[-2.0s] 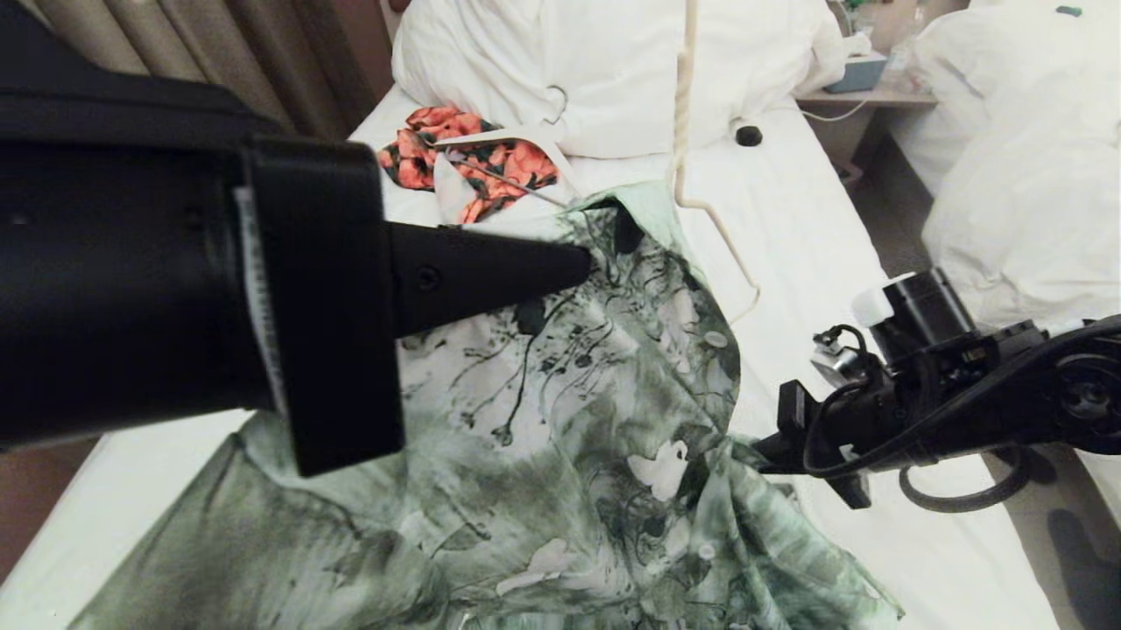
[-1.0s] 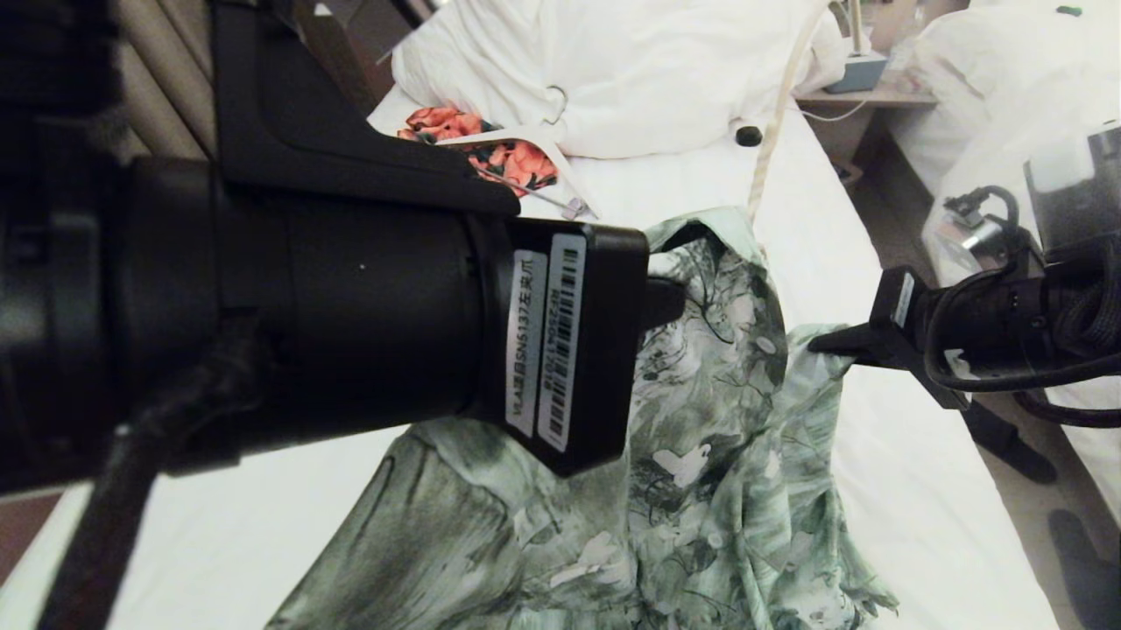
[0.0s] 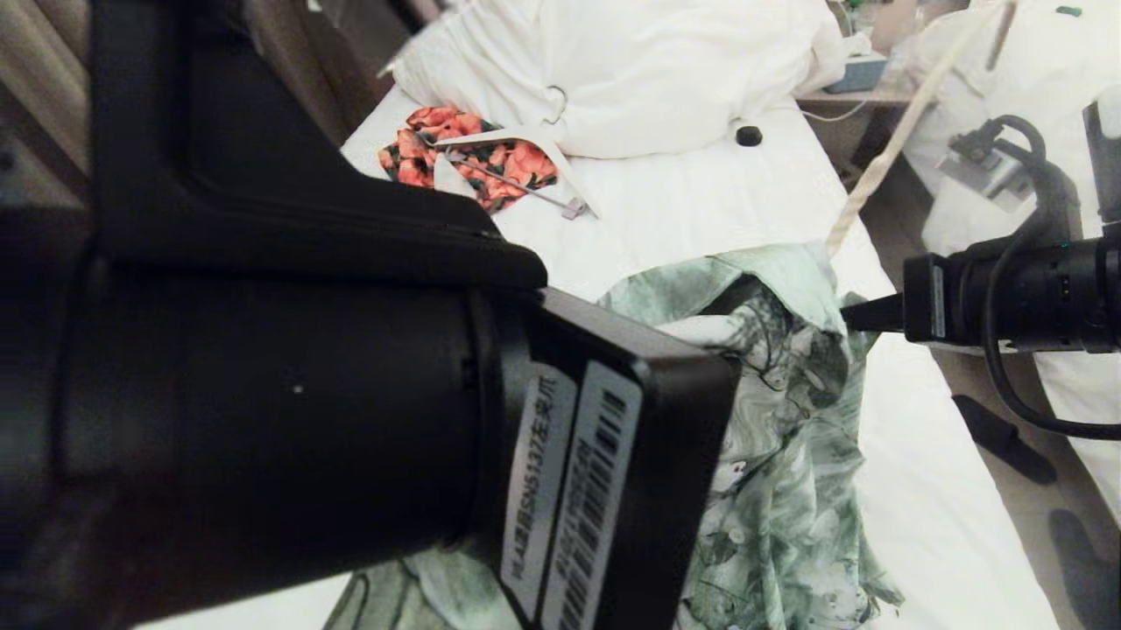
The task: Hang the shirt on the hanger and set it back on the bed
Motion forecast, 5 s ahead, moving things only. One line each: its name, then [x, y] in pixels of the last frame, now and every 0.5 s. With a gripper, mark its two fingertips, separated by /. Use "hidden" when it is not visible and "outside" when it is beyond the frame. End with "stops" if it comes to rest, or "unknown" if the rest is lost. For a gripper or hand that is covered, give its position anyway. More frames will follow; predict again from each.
green floral shirt: [666, 472] [705, 486] [735, 490] [712, 474] [657, 446] [650, 440] hidden hidden [849, 446] [817, 453] [819, 416]
cream hanger: [849, 231] [896, 268] [913, 264] [869, 226] [793, 178] [782, 163] hidden hidden [1060, 280] [974, 254] [883, 232]
robot's left gripper: [720, 371]/[728, 374] [785, 398]/[793, 402] [811, 487]/[821, 494] [737, 353]/[745, 356] [697, 306]/[704, 308] [681, 305]/[687, 307] [713, 299]/[721, 301] [802, 339]/[814, 343] [932, 471]/[948, 478] [884, 450]/[895, 455] [773, 401]/[780, 403]
robot's right gripper: [810, 326]/[812, 326] [823, 328]/[825, 328] [887, 334]/[888, 333] [910, 371]/[912, 370] [912, 393]/[914, 393] [890, 351]/[891, 351] [876, 325]/[877, 325] [860, 303]/[861, 303] [845, 273]/[846, 272] [857, 266]/[858, 266] [932, 249]/[932, 248]

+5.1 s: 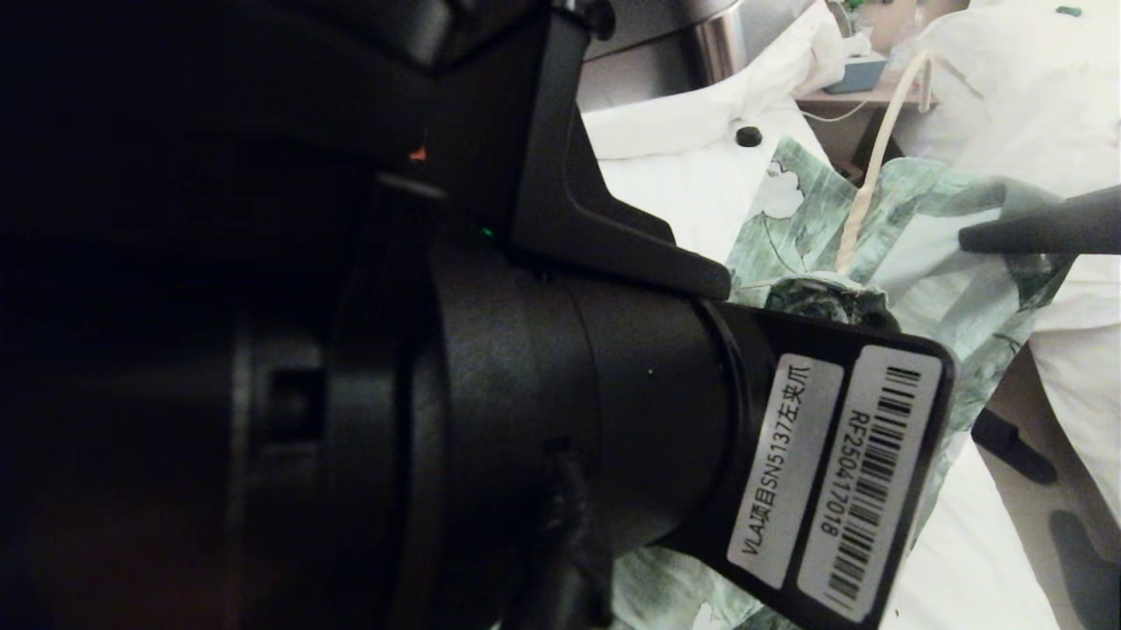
green floral shirt: [823, 403] [815, 361] [833, 345] [831, 346] [838, 332] [865, 300] [867, 290] [829, 298] [797, 306] [789, 312] [765, 331]
cream hanger: [862, 227] [905, 154] [865, 154] [894, 138] hidden hidden hidden hidden hidden hidden hidden
robot's left gripper: [780, 386]/[787, 388] [855, 276]/[863, 277] [825, 257]/[831, 257] [876, 237]/[882, 236] [923, 204]/[930, 203] [925, 145]/[932, 142] [922, 119]/[929, 116] [903, 26]/[910, 22] outside [921, 57]/[928, 54] [944, 67]/[952, 64]
robot's right gripper: [951, 244]/[952, 244] [1029, 199]/[1029, 199] [1028, 163]/[1027, 163] [946, 200]/[945, 199] [975, 186]/[975, 185] [1000, 234]/[999, 233] [1091, 360]/[1089, 358] outside outside outside outside

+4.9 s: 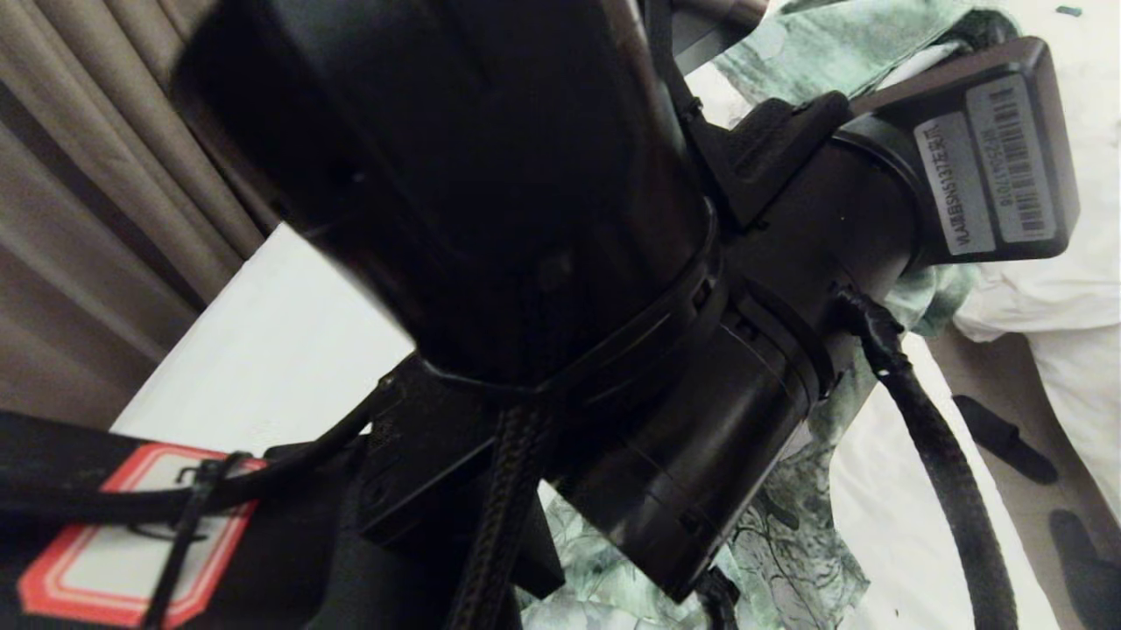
green floral shirt: [771, 324] [751, 350] [742, 364] [738, 372] [736, 376] [736, 376] [736, 367] [735, 367] [727, 359] stops
cream hanger: hidden [823, 306] [823, 312] [823, 320] [823, 324] [820, 316] [815, 306] [810, 297] [802, 289] [792, 280] [792, 277]
robot's left gripper: [944, 70]/[951, 67] [943, 57]/[951, 54] [941, 64]/[949, 61] [926, 76]/[934, 74] [901, 84]/[907, 82] [886, 67]/[893, 65] [883, 51]/[890, 48] [881, 37]/[887, 34] [875, 20]/[881, 16] outside [848, 13]/[855, 9]
robot's right gripper: outside outside outside [933, 87]/[1031, 163] [885, 220]/[992, 292] [847, 282]/[938, 349] [851, 248]/[911, 319] [851, 248]/[912, 310] [840, 242]/[879, 285] [849, 243]/[850, 244] [888, 214]/[889, 215]

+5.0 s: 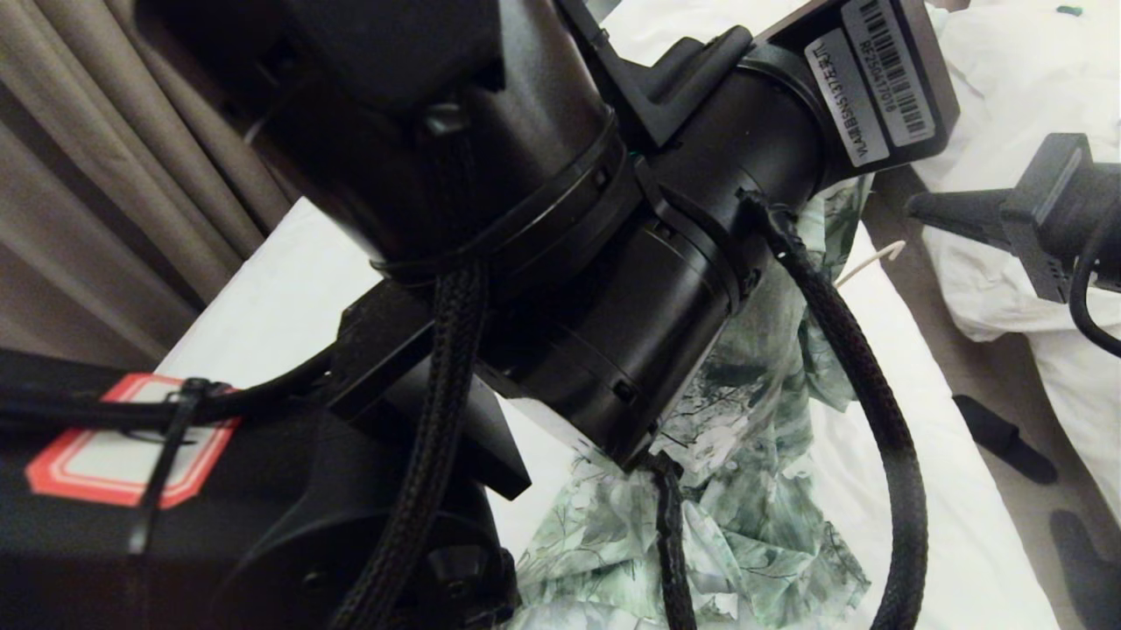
green floral shirt: [718, 359] [709, 358] [708, 349] [701, 341] [708, 341] [716, 341] [724, 348] [761, 357] [763, 374] [762, 381] [762, 384]
cream hanger: [792, 277] [788, 271] [789, 266] [797, 261] [805, 235] [812, 210] [846, 164] [913, 114] [936, 108] [937, 117] [930, 124]
robot's left gripper: [848, 13]/[855, 9] outside outside outside outside outside [868, 1]/outside [982, 135]/[991, 134] [965, 207]/[973, 207] [934, 241]/[942, 243] [947, 281]/[954, 283]
robot's right gripper: [888, 214]/[889, 215] [912, 266]/[949, 291] [832, 236]/[894, 282] [781, 209]/[839, 260] [777, 186]/[814, 224] [802, 173]/[804, 175] [860, 85]/[862, 89] outside/[919, 2] outside outside outside

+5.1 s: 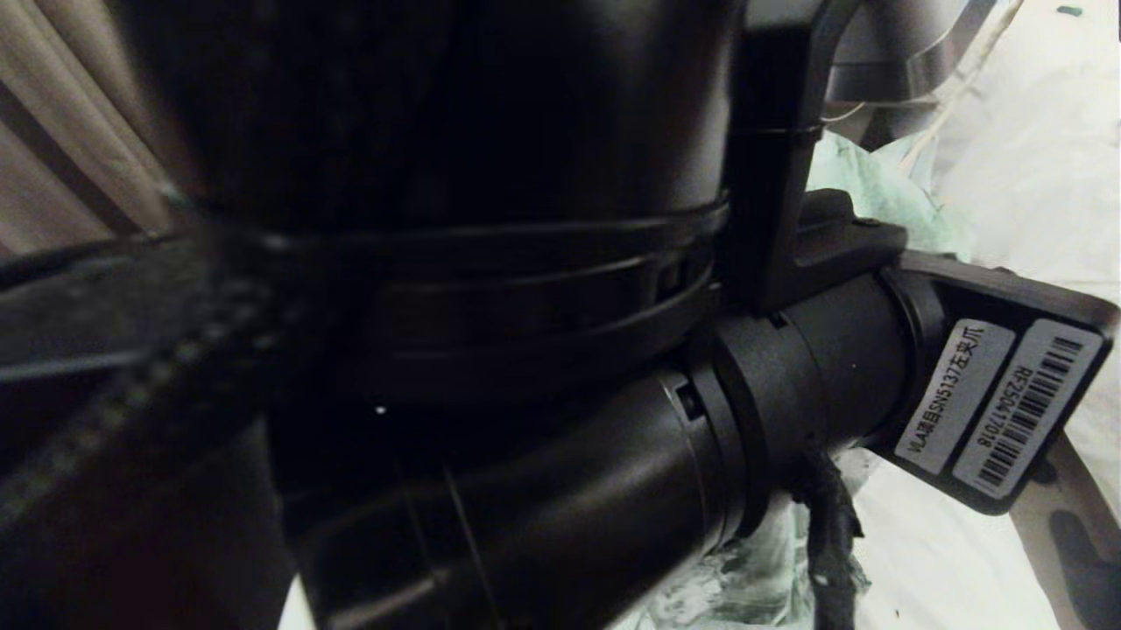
green floral shirt: [762, 385] [770, 385] [771, 400] [770, 399] [764, 398] [764, 390] [773, 355] hidden hidden hidden [674, 350]
cream hanger: [928, 126] [932, 119] [932, 113] [933, 105] [924, 108] [917, 104] [881, 82] hidden hidden hidden [674, 115]
robot's left gripper: [947, 269]/[955, 271] [920, 267]/[927, 269] [841, 298]/[848, 301] [728, 275]/[734, 278] [617, 267]/[622, 269] [544, 264]/[548, 266] [617, 150]/[622, 151] [855, 150]/[862, 151] [957, 188]/[963, 189] [865, 290]/[870, 290] [772, 281]/[776, 282]

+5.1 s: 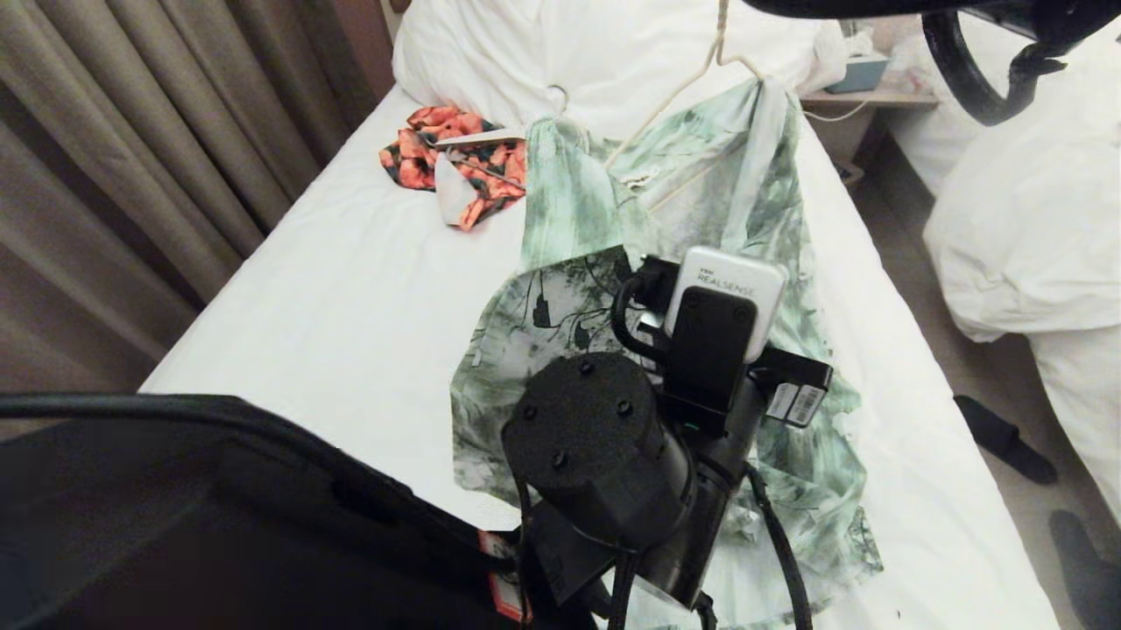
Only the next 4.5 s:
green floral shirt: [674, 350] [651, 350] [643, 348] [637, 341] [634, 333] stops
cream hanger: [674, 115] [646, 110] [629, 104] [626, 92] [631, 77] [642, 62] [657, 49] [656, 53] [652, 56] [645, 52]
robot's left gripper: [767, 282]/[770, 283] [743, 296]/[745, 297] [723, 279]/[726, 280] [719, 259]/[722, 260] [724, 253]/[727, 254] [728, 250]/[731, 251] [729, 251]/[733, 252] [726, 258]/[729, 259] [715, 247]/[717, 248] [713, 224]/[716, 225]

